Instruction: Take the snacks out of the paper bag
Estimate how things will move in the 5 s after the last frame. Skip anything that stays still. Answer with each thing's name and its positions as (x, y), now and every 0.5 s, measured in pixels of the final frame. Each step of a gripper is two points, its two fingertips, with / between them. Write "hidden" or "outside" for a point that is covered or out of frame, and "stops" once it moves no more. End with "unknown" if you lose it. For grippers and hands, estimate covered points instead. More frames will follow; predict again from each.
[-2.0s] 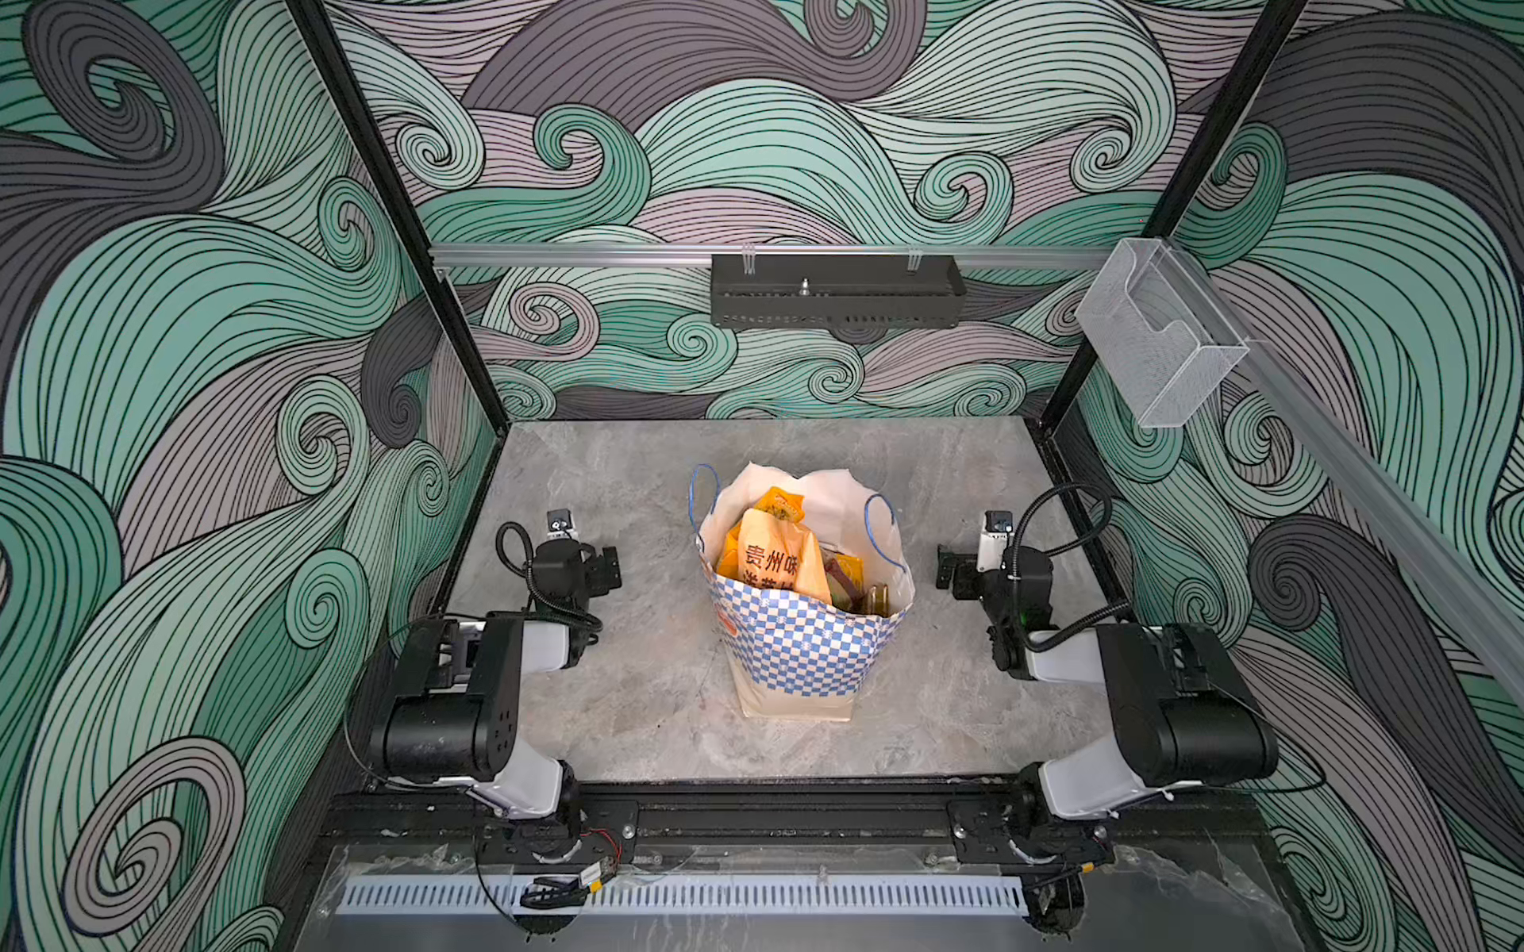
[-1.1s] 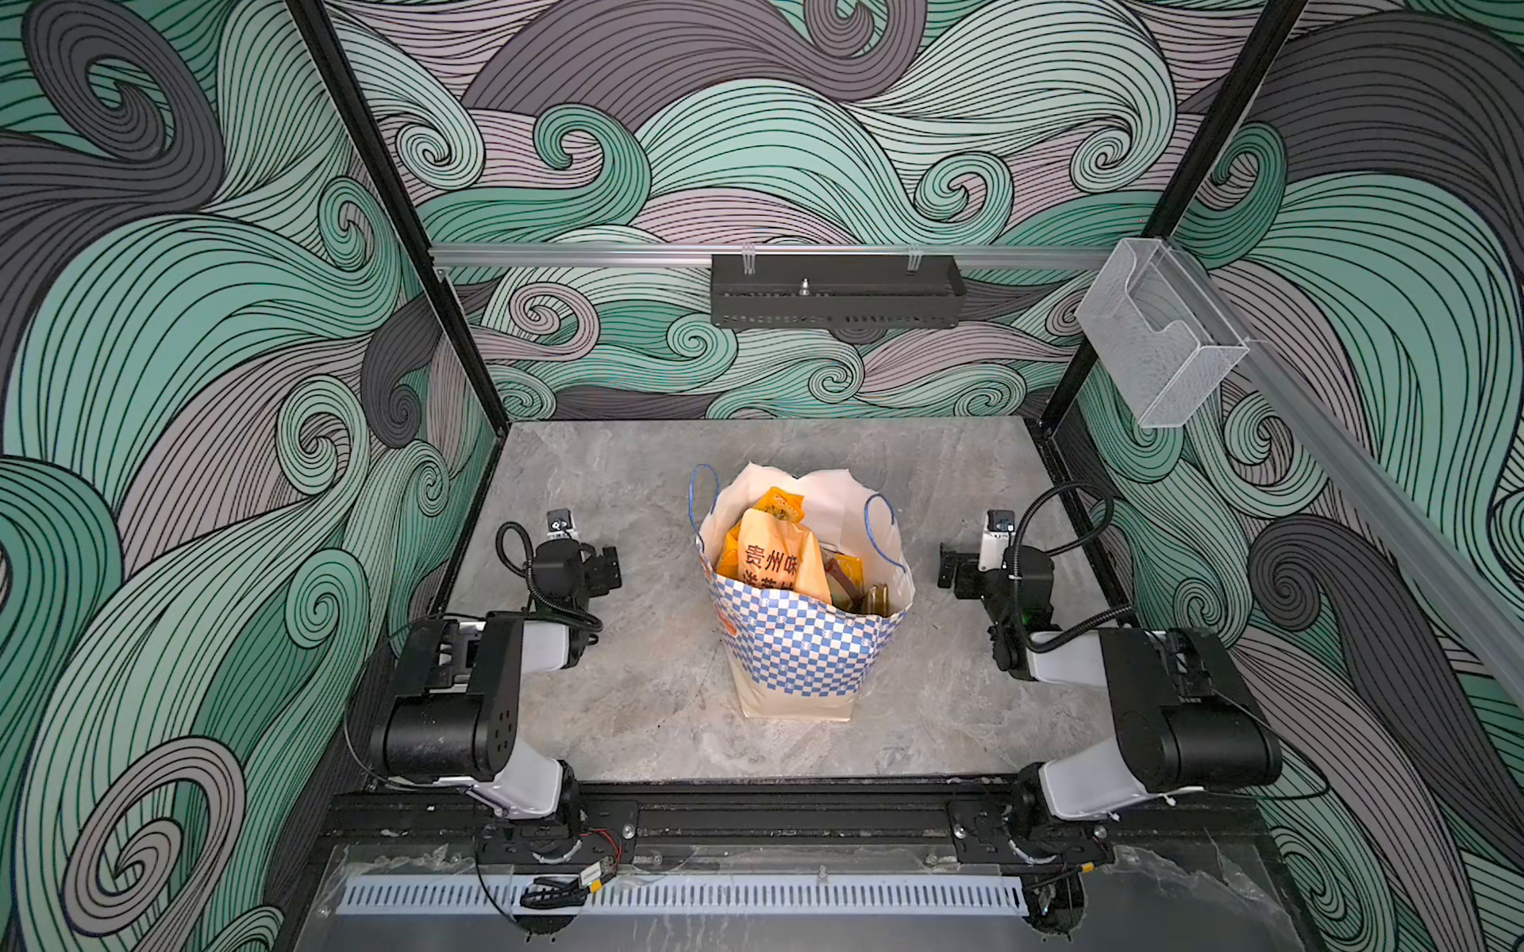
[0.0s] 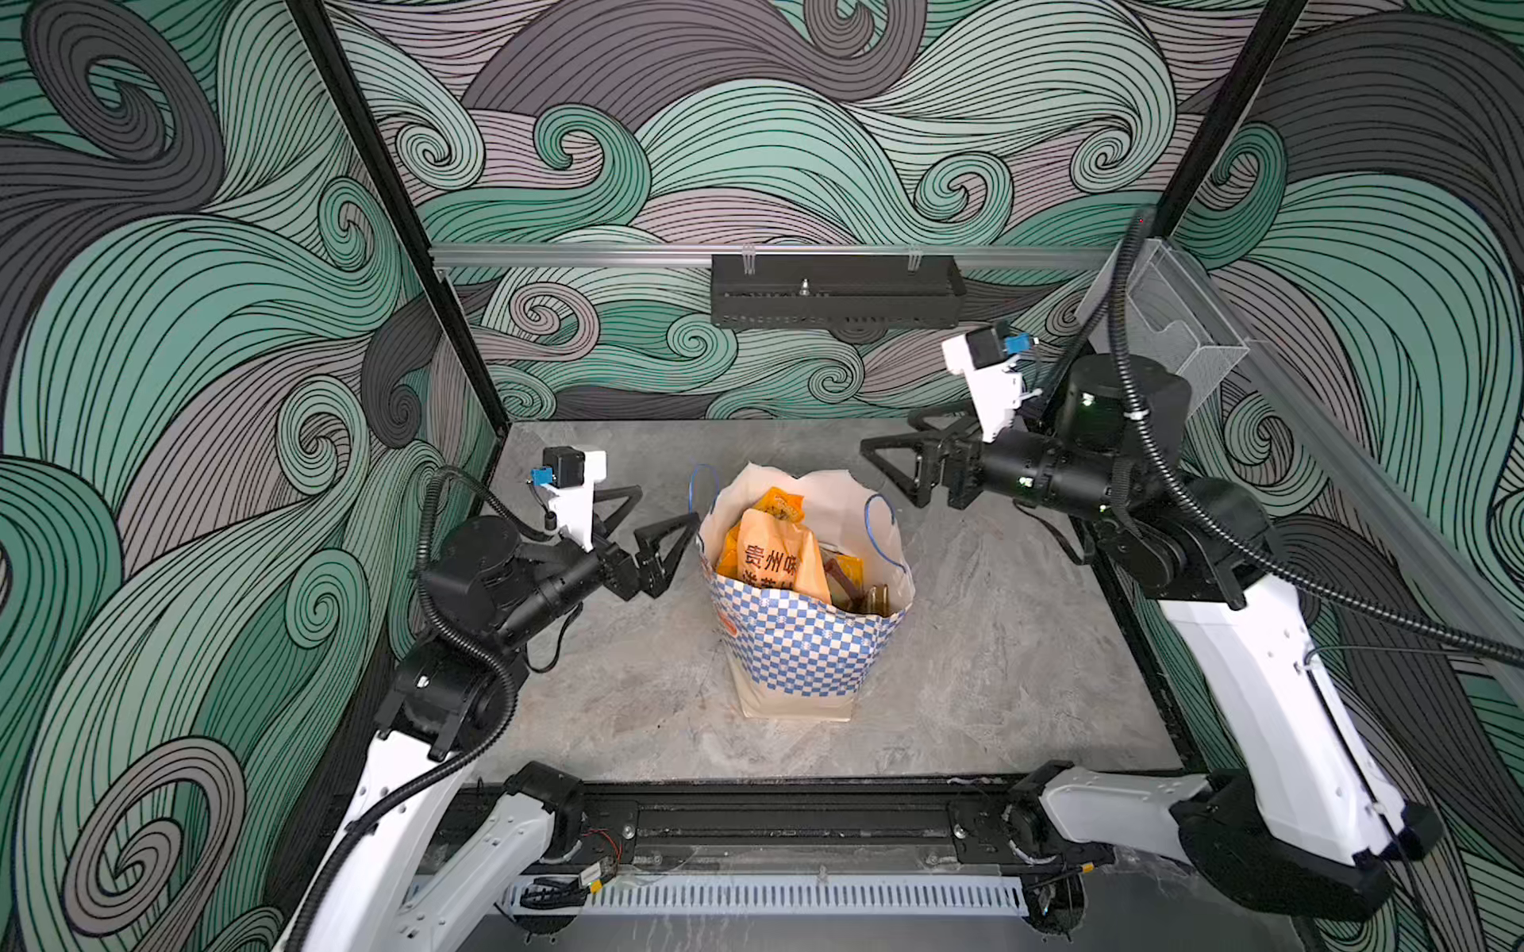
orange potato chip pouch: (776, 578) (776, 578) (776, 578) (771, 578) (779, 547) (777, 477) (850, 376) (1029, 378) (976, 507) (931, 586) (925, 612)
robot's left gripper: (641, 491)/(695, 516) (651, 564)/(700, 617) (651, 593)/(694, 658) (668, 585)/(709, 650) (673, 575)/(714, 640) (677, 563)/(719, 628) (688, 552)/(727, 618) (691, 549)/(730, 616) (695, 553)/(733, 618) (706, 560)/(741, 623) (703, 564)/(738, 628)
robot's right gripper: (863, 446)/(908, 418) (754, 532)/(801, 490) (757, 572)/(796, 539) (772, 561)/(773, 559) (787, 520)/(789, 518) (796, 435)/(799, 434) (911, 336)/(914, 335) (1082, 356)/(1085, 356) (1014, 471)/(1016, 472) (950, 551)/(952, 551) (927, 564)/(945, 574)

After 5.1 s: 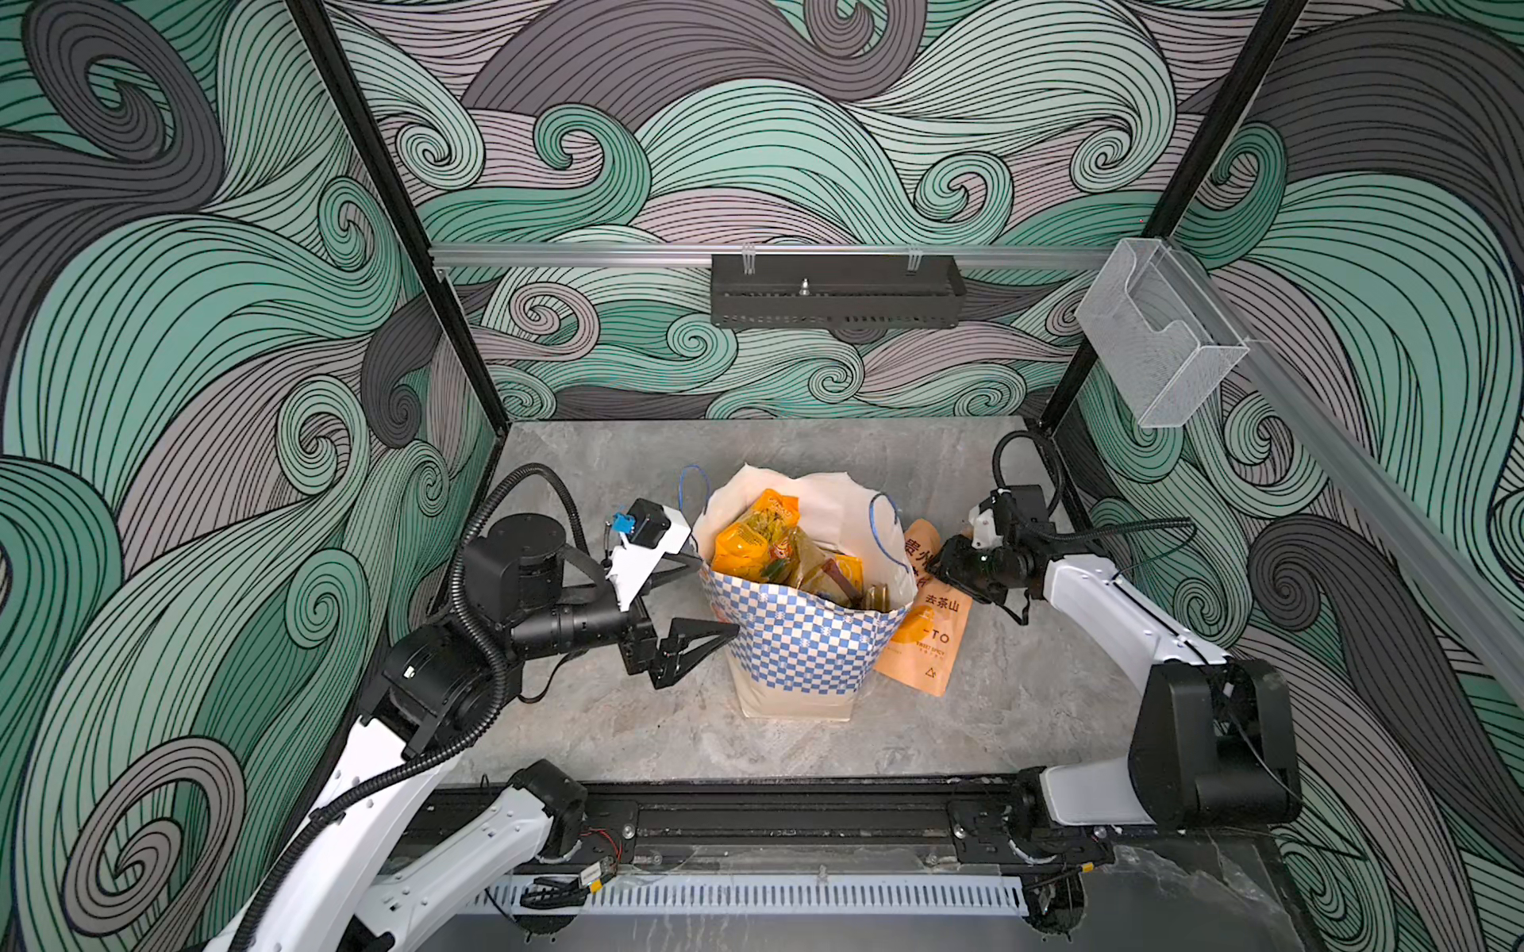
small yellow snack bag: (755, 538) (755, 538) (755, 538) (755, 538) (755, 538) (755, 538) (755, 538) (759, 536) (769, 529) (774, 518) (775, 479)
robot's left gripper: (703, 565)/(738, 629) (701, 567)/(736, 631) (697, 558)/(735, 621) (691, 564)/(729, 633) (681, 579)/(716, 655) (699, 576)/(727, 654) (692, 575)/(723, 652) (693, 569)/(729, 642) (694, 547)/(733, 619) (697, 536)/(740, 609) (692, 519)/(741, 589)
robot's right gripper: (926, 567)/(949, 580) (946, 543)/(999, 571) (949, 460)/(997, 475) (769, 479)/(824, 456) (753, 515)/(810, 504) (755, 509)/(807, 510) (765, 509)/(777, 510) (779, 504)/(782, 504) (792, 488)/(794, 488) (800, 468)/(802, 468) (783, 427)/(786, 427)

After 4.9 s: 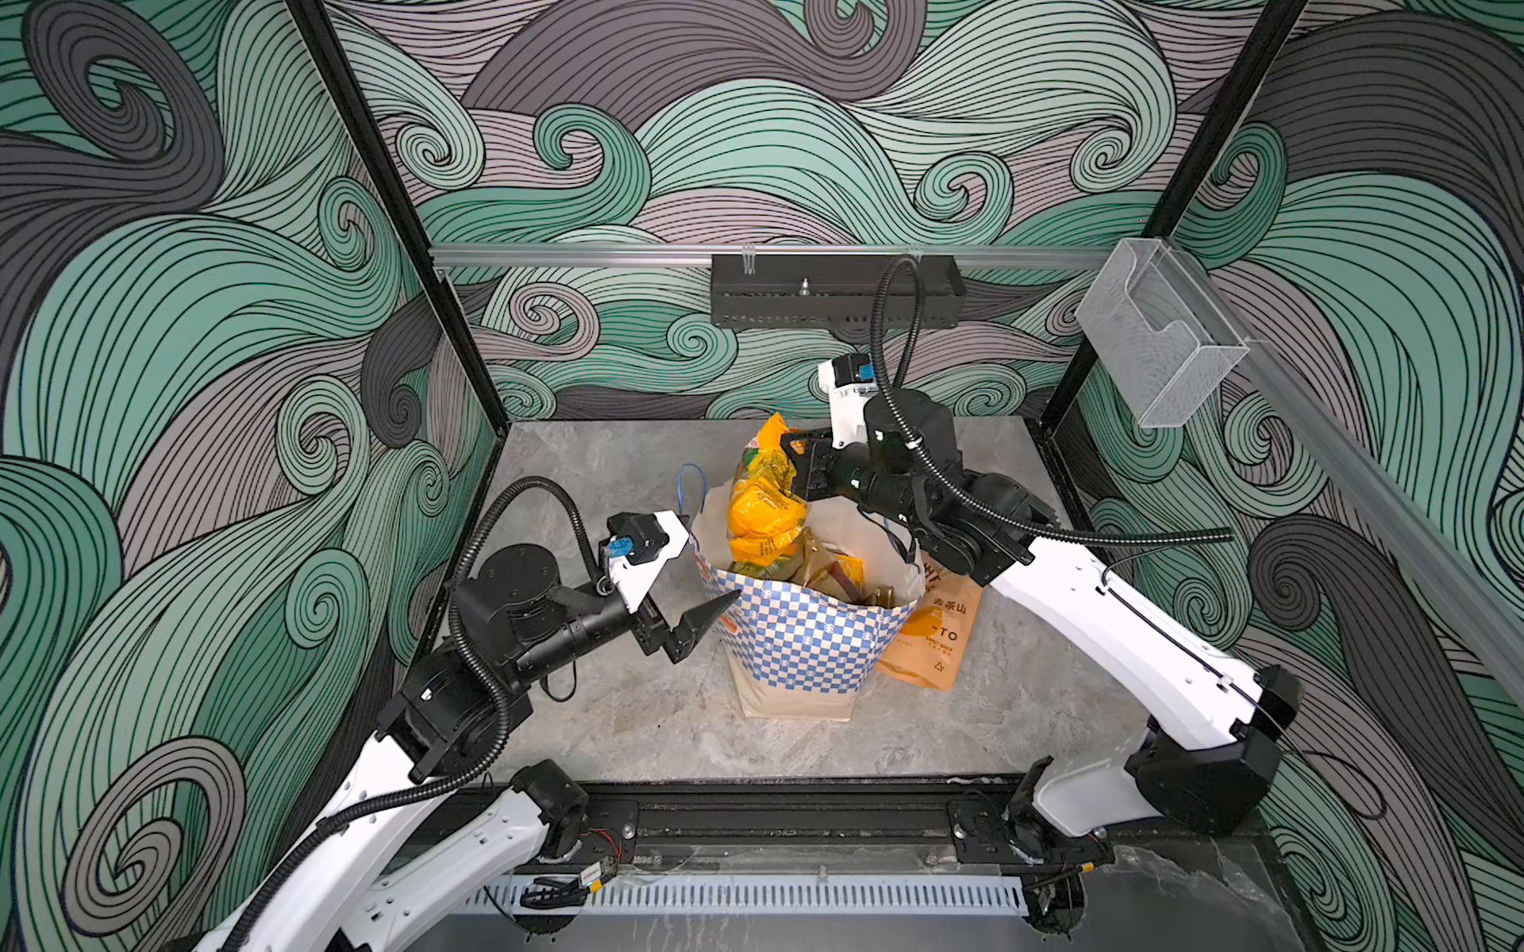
small yellow snack bag: (767, 495) (810, 414) (922, 369) (1026, 440) (955, 500) (928, 510) (916, 514) stops
robot's left gripper: (692, 520)/(740, 591) (702, 506)/(751, 570) (743, 515)/(781, 582) (768, 536)/(799, 612) (760, 536)/(795, 610) (765, 540)/(807, 598) (760, 538)/(803, 595) (753, 532)/(800, 585) (739, 519)/(794, 566) (703, 515)/(764, 558) (685, 514)/(749, 560)
robot's right gripper: (785, 437)/(787, 437) (823, 359)/(825, 359) (967, 315)/(970, 315) (1075, 393)/(1078, 395) (981, 454)/(983, 456) (929, 478)/(931, 479) (901, 474)/(927, 488) (927, 417)/(966, 437) (883, 398)/(930, 400) (771, 483)/(819, 449) (768, 550)/(807, 517)

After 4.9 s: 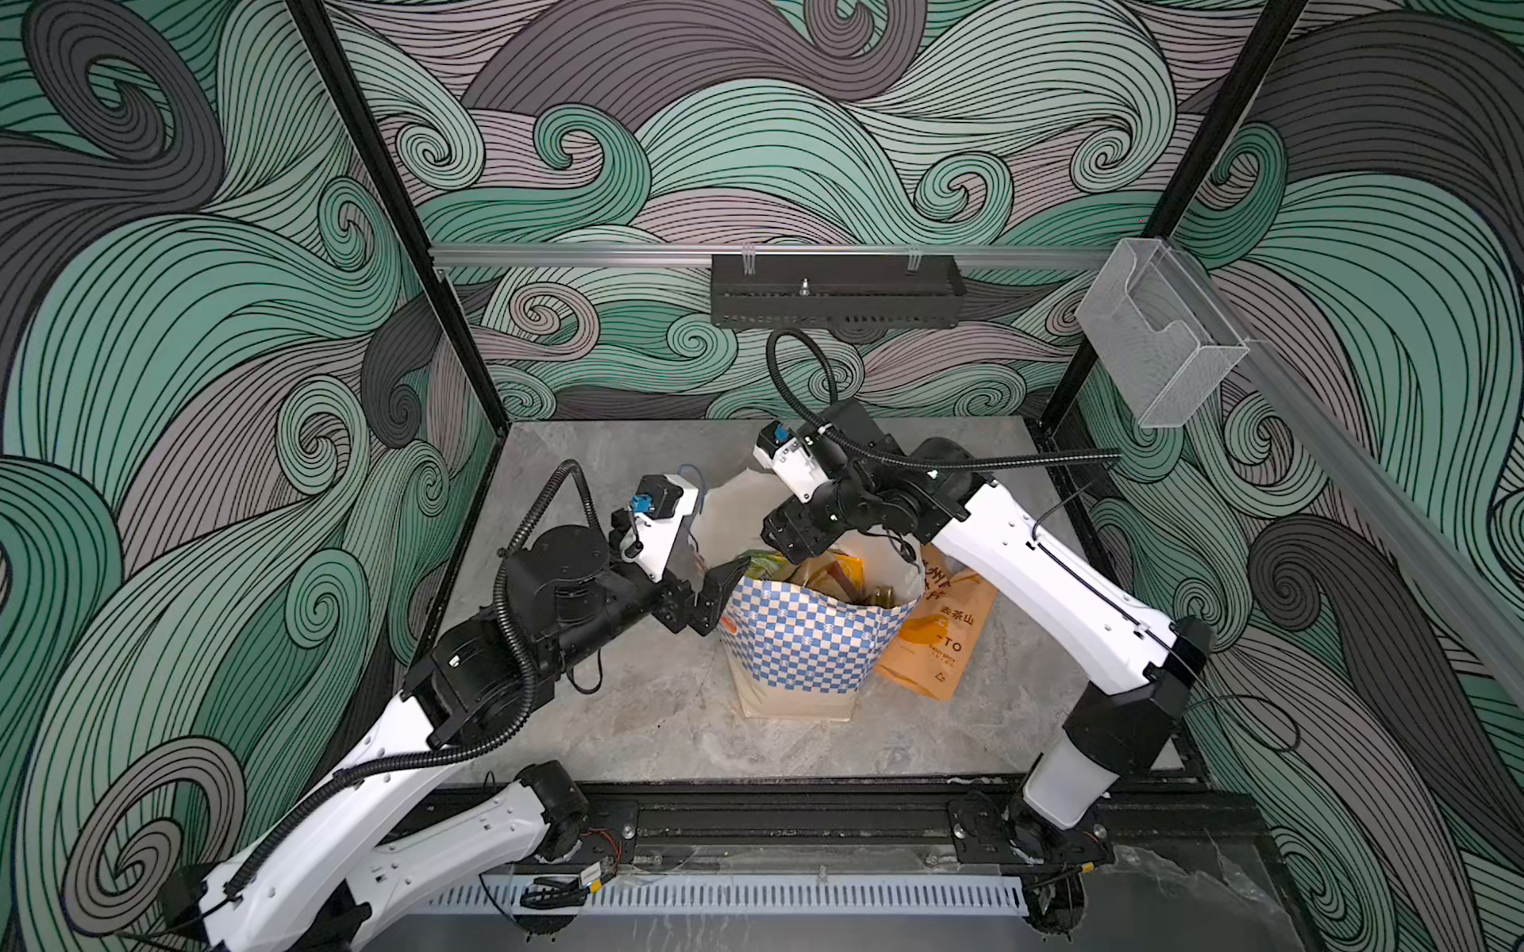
robot's right gripper: (767, 538)/(807, 503) (782, 580)/(816, 546) (779, 589)/(807, 562) (789, 581)/(791, 580) (798, 560)/(800, 559) (815, 505)/(817, 504) (791, 512)/(827, 496) (781, 574)/(833, 550) (785, 580)/(803, 572) (794, 569)/(797, 568) (802, 551)/(805, 550)

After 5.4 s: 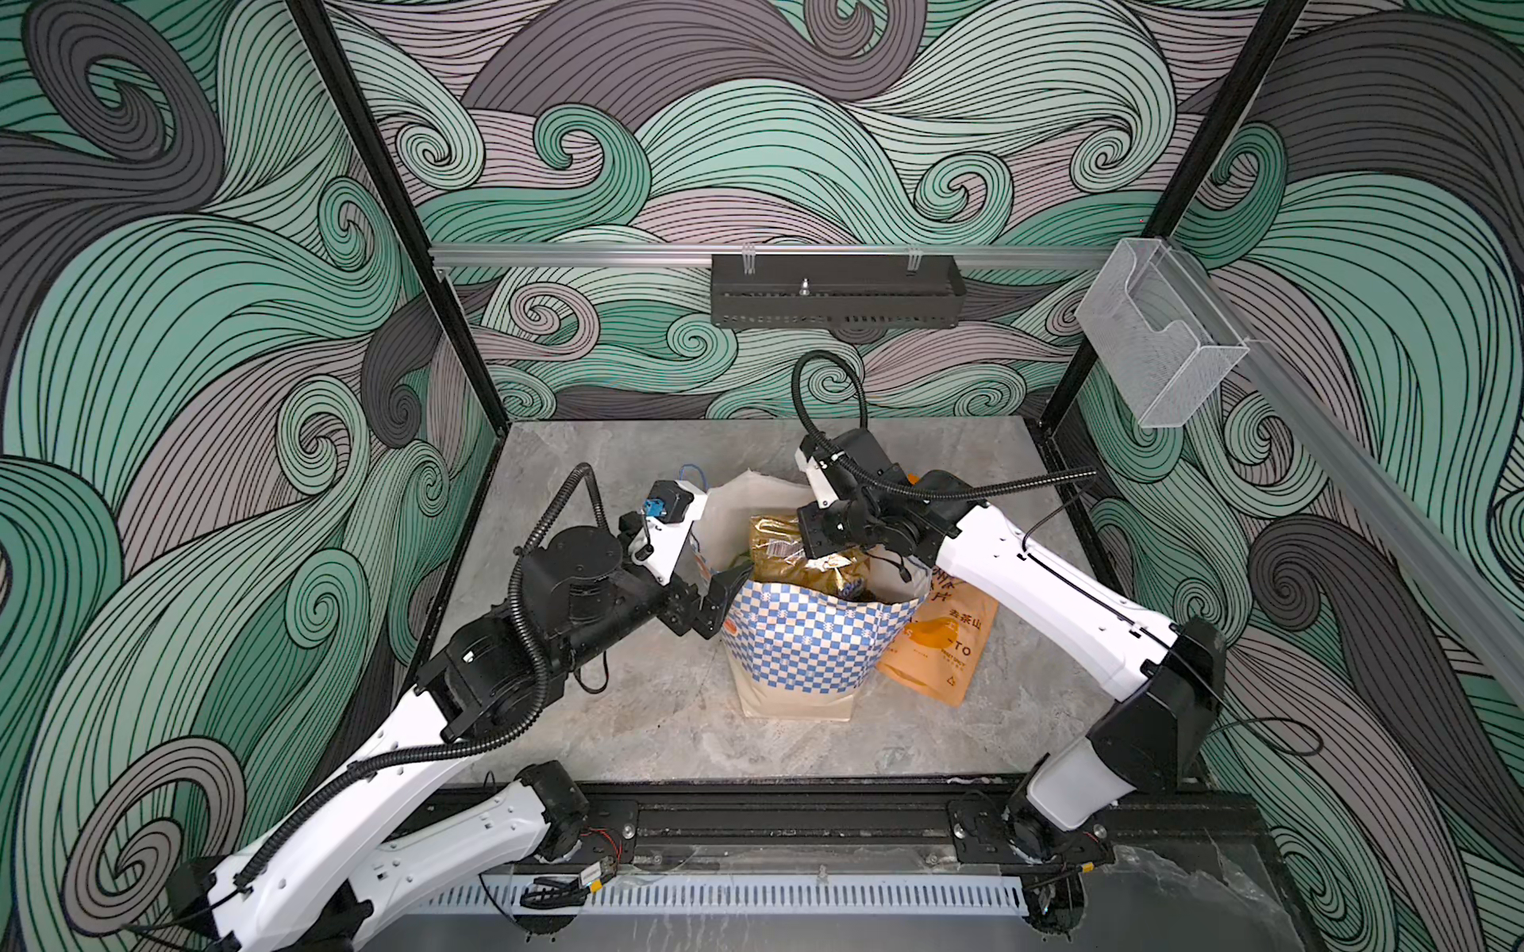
orange potato chip pouch: (941, 631) (941, 631) (941, 631) (941, 631) (941, 631) (941, 631) (937, 638) (927, 657) (917, 676) (917, 685) (917, 693)
gold foil snack bag: (807, 576) (812, 552) (811, 503) (811, 437) (886, 378) (1000, 424) (1053, 480) (1006, 512) (960, 545) stops
robot's left gripper: (688, 521)/(751, 566) (689, 521)/(751, 567) (694, 522)/(755, 568) (710, 503)/(771, 549) (734, 486)/(794, 535) (772, 515)/(818, 574) (803, 547)/(838, 615) (808, 551)/(844, 621) (800, 548)/(839, 618) (792, 543)/(833, 612) (747, 521)/(800, 586)
robot's right gripper: (805, 525)/(807, 525) (806, 494)/(808, 494) (805, 444)/(808, 444) (822, 368)/(825, 367) (907, 303)/(910, 303) (1054, 340)/(1057, 340) (1065, 438)/(1067, 439) (1011, 483)/(1013, 484) (967, 487)/(977, 492) (954, 487)/(995, 507) (975, 402)/(1026, 425)

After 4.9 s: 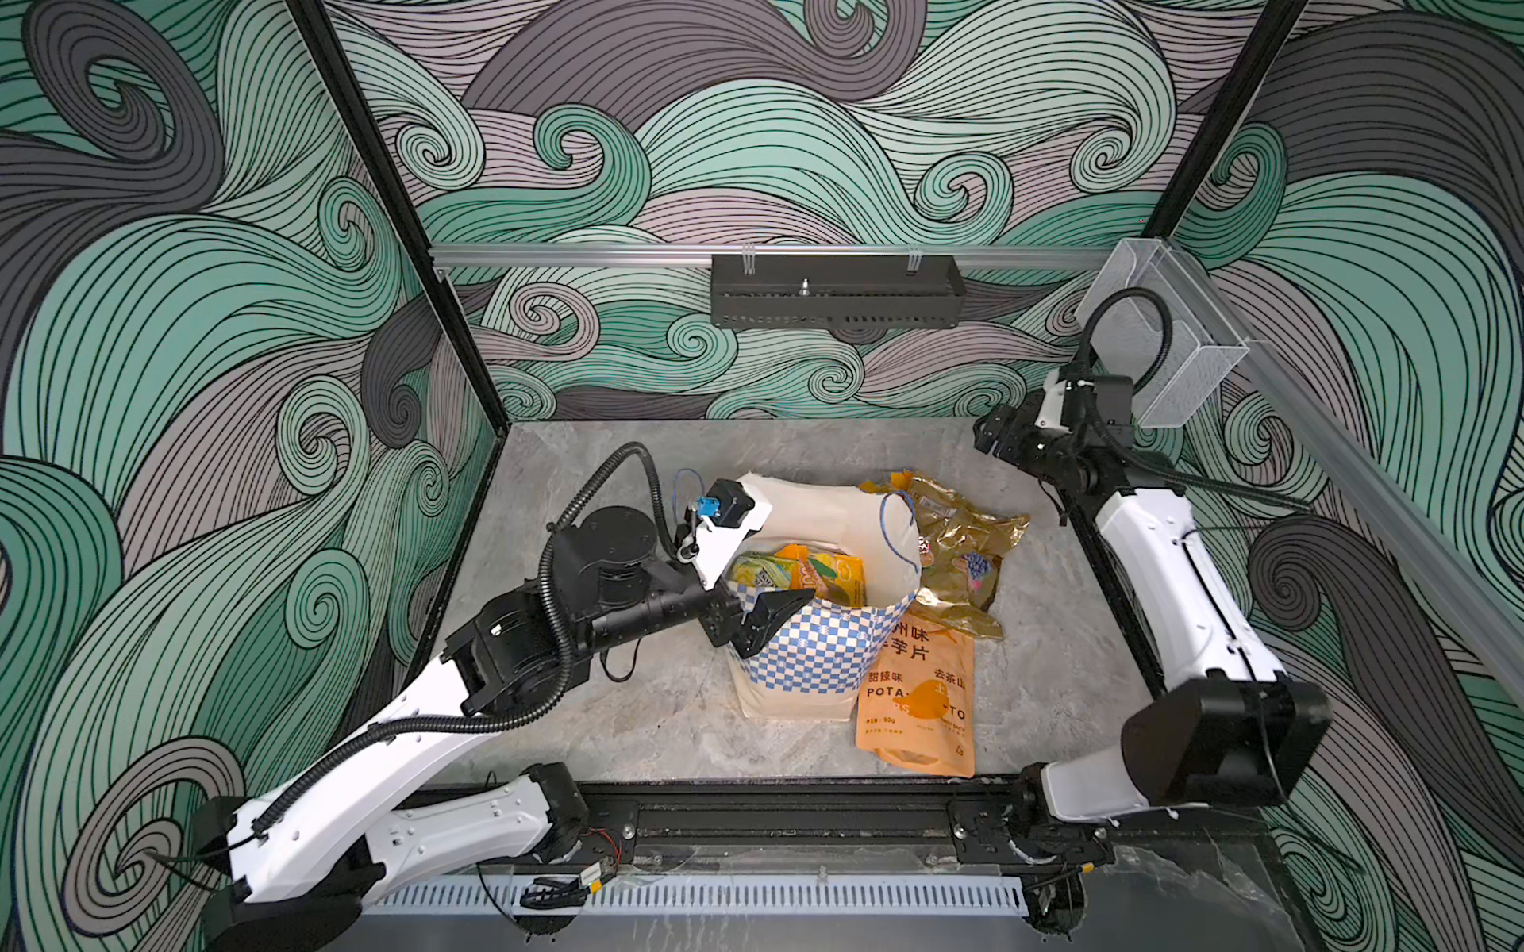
green and yellow snack packet: (774, 581) (774, 581) (774, 581) (774, 581) (773, 582) (770, 583) (768, 578) (766, 571) (761, 555) (755, 529) (755, 512)
robot's left gripper: (761, 525)/(811, 591) (705, 515)/(766, 571) (661, 537)/(726, 589) (679, 545)/(741, 597) stops
robot's right gripper: (976, 424)/(1026, 447) (865, 381)/(917, 373) (734, 522)/(780, 485) (756, 571)/(799, 541) (760, 608)/(805, 576) (763, 618)/(802, 591) (774, 609)/(787, 602) (782, 602)/(784, 601) (785, 583)/(787, 582) (786, 552)/(788, 551) (792, 523)/(794, 522)

